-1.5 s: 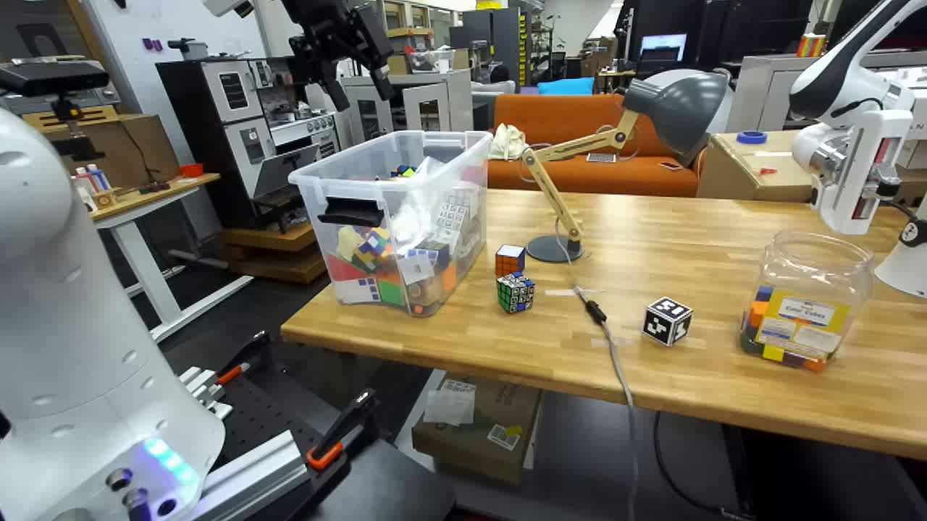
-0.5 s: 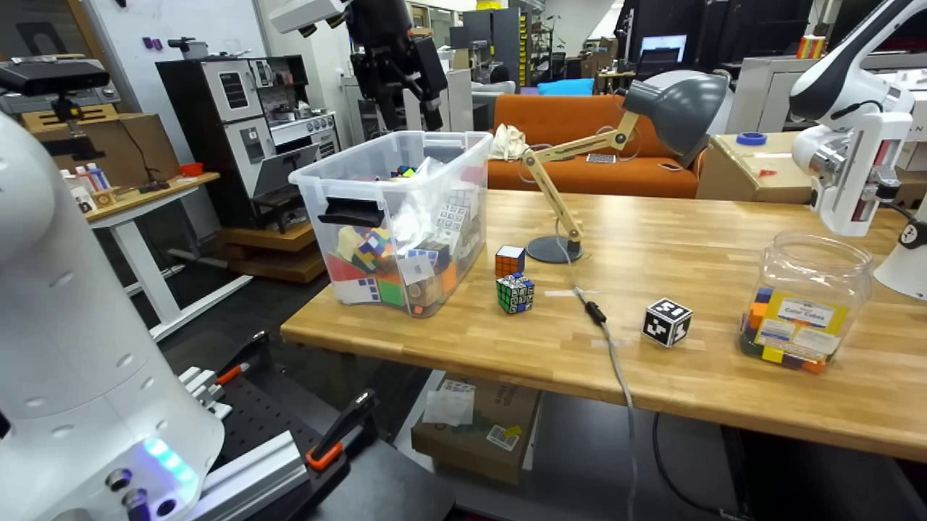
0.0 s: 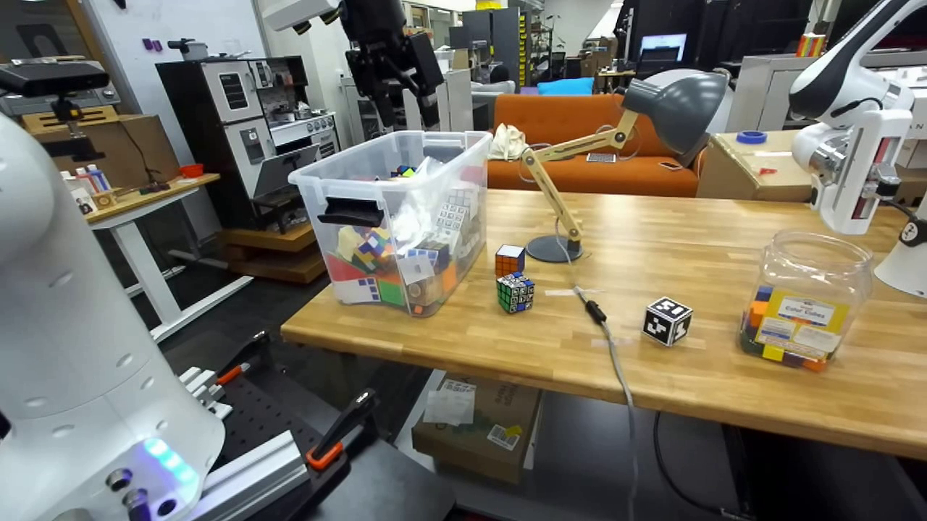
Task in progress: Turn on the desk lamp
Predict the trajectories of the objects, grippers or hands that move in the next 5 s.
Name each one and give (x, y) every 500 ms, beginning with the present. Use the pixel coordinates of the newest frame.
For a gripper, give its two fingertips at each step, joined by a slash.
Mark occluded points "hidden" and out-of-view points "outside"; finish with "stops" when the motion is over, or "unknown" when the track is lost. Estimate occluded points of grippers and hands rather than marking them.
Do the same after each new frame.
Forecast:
gripper: (433, 122)/(393, 123) (466, 116)/(420, 128) (500, 130)/(452, 141) (498, 128)/(450, 139) (503, 125)/(455, 136) (532, 138)/(483, 148) (569, 154)/(521, 163) (570, 153)/(522, 163) (589, 180)/(541, 186) (604, 213)/(556, 215) (611, 219)/(563, 221)

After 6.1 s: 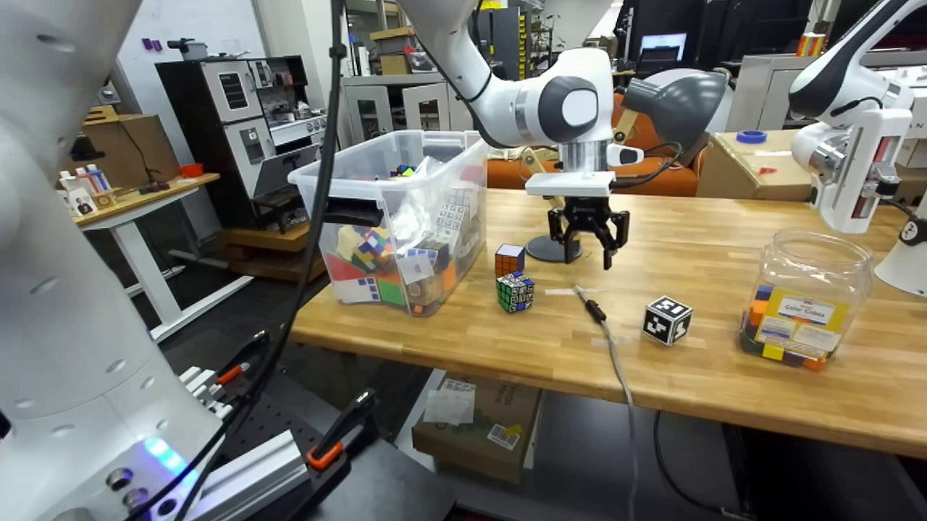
gripper: (607, 267)/(570, 263) (603, 281)/(590, 278) (604, 283)/(604, 283) (604, 283)/(604, 283) (608, 281)/(607, 281) (611, 298)/(611, 298) (610, 302)/(609, 302) (610, 299)/(609, 299) (606, 304)/(606, 304) stops

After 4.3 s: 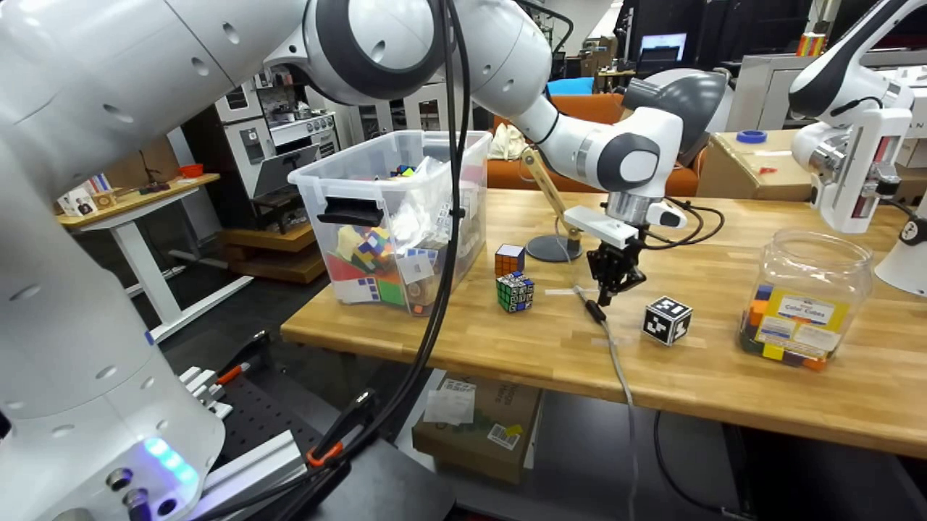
gripper: (604, 306)/(604, 306) (603, 308)/(602, 308) (601, 309)/(601, 309) (595, 305)/(595, 305) (596, 305)/(595, 305) (599, 304)/(599, 304) (599, 301)/(599, 300) (594, 309)/(593, 308) (598, 302)/(598, 302) (605, 277)/(605, 277) (580, 262)/(580, 262)

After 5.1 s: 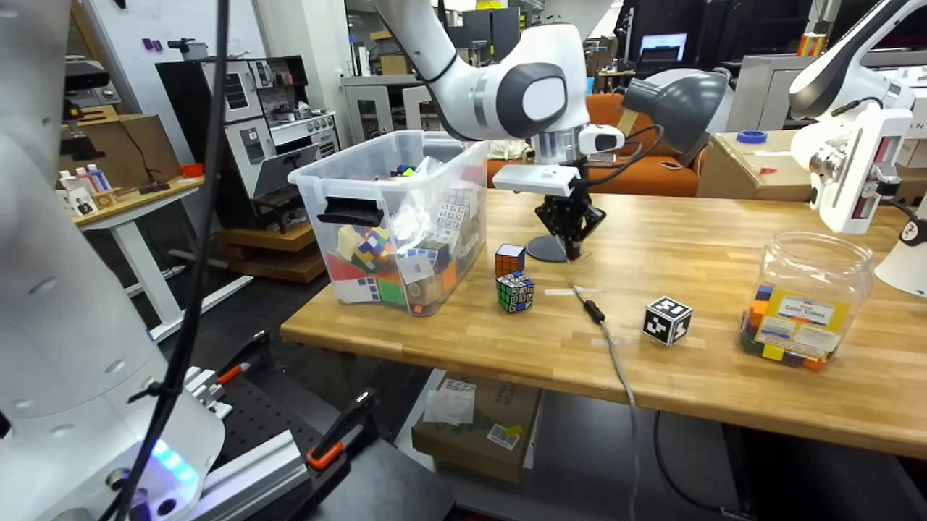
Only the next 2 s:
gripper: (575, 258)/(574, 258) (533, 242)/(532, 241) (507, 250)/(489, 243) stops

